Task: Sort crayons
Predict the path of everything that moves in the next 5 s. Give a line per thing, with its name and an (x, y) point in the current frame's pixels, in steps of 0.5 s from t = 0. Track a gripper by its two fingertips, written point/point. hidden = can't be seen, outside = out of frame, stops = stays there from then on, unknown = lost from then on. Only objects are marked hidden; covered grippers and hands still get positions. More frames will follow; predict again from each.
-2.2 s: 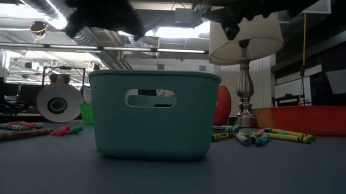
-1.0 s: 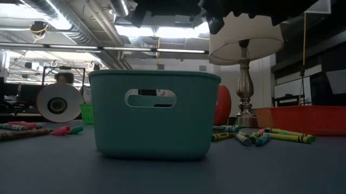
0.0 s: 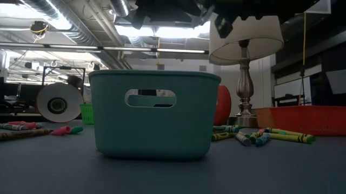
brown crayon: (23, 134) (23, 134) (23, 134) (23, 134) (23, 134) (23, 134) (23, 134) (31, 134) (38, 123) (48, 102) (95, 77)
pink eraser cap: (61, 131) (61, 131) (61, 131) (61, 131) (61, 131) (61, 131) (61, 131) (75, 132) (79, 133) stops
robot's left gripper: (192, 20)/(198, 14) (192, 22)/(200, 14) (192, 27)/(200, 18) (136, 67)/(142, 53) (30, 92)/(38, 84) (22, 100)/(34, 96) (6, 135)/(18, 137) (8, 139)/(13, 140) (14, 138)/(14, 138) (21, 101)/(21, 101) (98, 69)/(98, 69)
robot's right gripper: (205, 1)/(204, 2) (245, 60)/(244, 61) (274, 84)/(274, 84) (274, 85)/(273, 83) (274, 85)/(273, 83) (274, 85)/(273, 83) (275, 86)/(274, 85) (275, 86)/(274, 85) (280, 86)/(277, 86) (258, 62)/(255, 67) (245, 50)/(243, 55)

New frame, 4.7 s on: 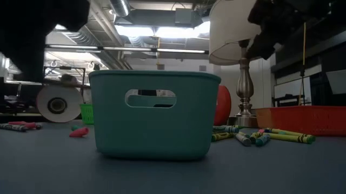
brown crayon: (58, 84) (119, 72) (145, 70) hidden hidden hidden hidden hidden hidden hidden hidden
purple crayon: hidden hidden hidden hidden hidden hidden hidden hidden (223, 93) (251, 56) (299, 72)
robot's left gripper: (37, 82)/(37, 82) (131, 69)/(131, 69) (153, 77)/(153, 77) (154, 80)/(155, 80) (152, 81)/(157, 79) (152, 81)/(156, 79) (132, 73)/(134, 71) (73, 65)/(73, 61) (48, 57)/(46, 52) (50, 56)/(49, 51) (43, 54)/(40, 49)
robot's right gripper: (248, 52)/(245, 57) (243, 54)/(241, 59) (229, 72)/(227, 76) (216, 102)/(215, 103) (214, 121)/(213, 121) (216, 132)/(215, 131) (216, 132)/(216, 132) (215, 129)/(215, 129) (223, 101)/(222, 101) (259, 57)/(258, 57) (299, 71)/(298, 71)

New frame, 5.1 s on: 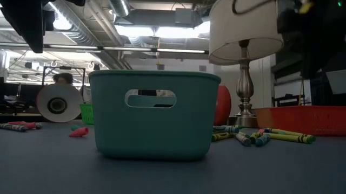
olive green crayon: hidden hidden hidden hidden hidden hidden hidden (45, 68) (126, 23) (156, 4) (163, 2)
robot's left gripper: (40, 53)/(38, 48) outside outside outside outside outside outside (22, 81)/(22, 81) (120, 40)/(120, 39) (156, 15)/(156, 14) (163, 18)/(163, 17)
robot's right gripper: (305, 80)/(305, 80) (324, 104)/(324, 104) (327, 107)/(326, 107) (329, 107)/(322, 106) (329, 107)/(322, 105) (328, 107)/(321, 105) (279, 76)/(273, 81) (221, 0)/(218, 12) outside/(182, 5) outside outside

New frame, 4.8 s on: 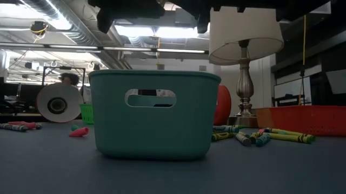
olive green crayon: (163, 1) (164, 2) (172, 3) hidden hidden hidden hidden hidden hidden hidden hidden
robot's left gripper: (161, 15)/(162, 15) (163, 20)/(164, 18) (162, 23)/(166, 15) (159, 30)/(163, 21) stops
robot's right gripper: outside outside outside (210, 10)/(209, 12) outside outside outside outside outside (260, 51)/(260, 56) (239, 98)/(239, 97)

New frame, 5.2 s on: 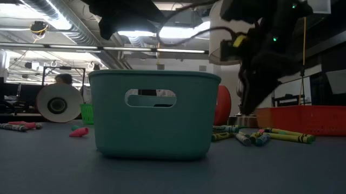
yellow-green crayon: (226, 128) (226, 128) (226, 128) (225, 128) (227, 125) (258, 97) (297, 69) hidden hidden hidden hidden
light blue crayon: (221, 129) (221, 129) (221, 129) (221, 129) (222, 130) (228, 129) stops
robot's left gripper: (159, 30)/(163, 21) (159, 30)/(163, 21) (159, 30)/(163, 21) (159, 30)/(163, 20) (159, 30)/(163, 20) (159, 29)/(163, 20) (159, 30)/(164, 20) (159, 29)/(163, 20) (133, 24)/(137, 15) (71, 64)/(79, 59) (29, 99)/(41, 98)
robot's right gripper: (243, 114)/(241, 113) (243, 130)/(240, 127) (240, 133)/(237, 130) (236, 132)/(236, 131) (238, 132)/(238, 132) (265, 105)/(265, 105) outside outside outside outside outside

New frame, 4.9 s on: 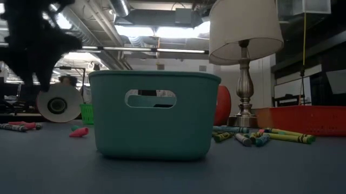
gray crayon: (28, 126) (30, 125) (29, 125) (42, 119) (60, 112) (77, 105) hidden hidden hidden hidden hidden
pink eraser cap: (28, 126) (28, 126) (28, 126) (23, 126) (16, 126) (10, 126) stops
robot's left gripper: (35, 91)/(46, 90) (25, 124)/(39, 122) (32, 129)/(45, 127) (35, 129)/(39, 128) (41, 128)/(42, 128) (78, 108)/(79, 107) (124, 72)/(124, 72) (124, 79)/(125, 79) (119, 84)/(121, 83) (115, 87)/(119, 87) (114, 87)/(119, 87)
robot's right gripper: outside outside outside outside outside outside (268, 60)/(263, 65) (248, 64)/(247, 68) (223, 84)/(223, 86) (207, 104)/(208, 105) (205, 129)/(207, 128)

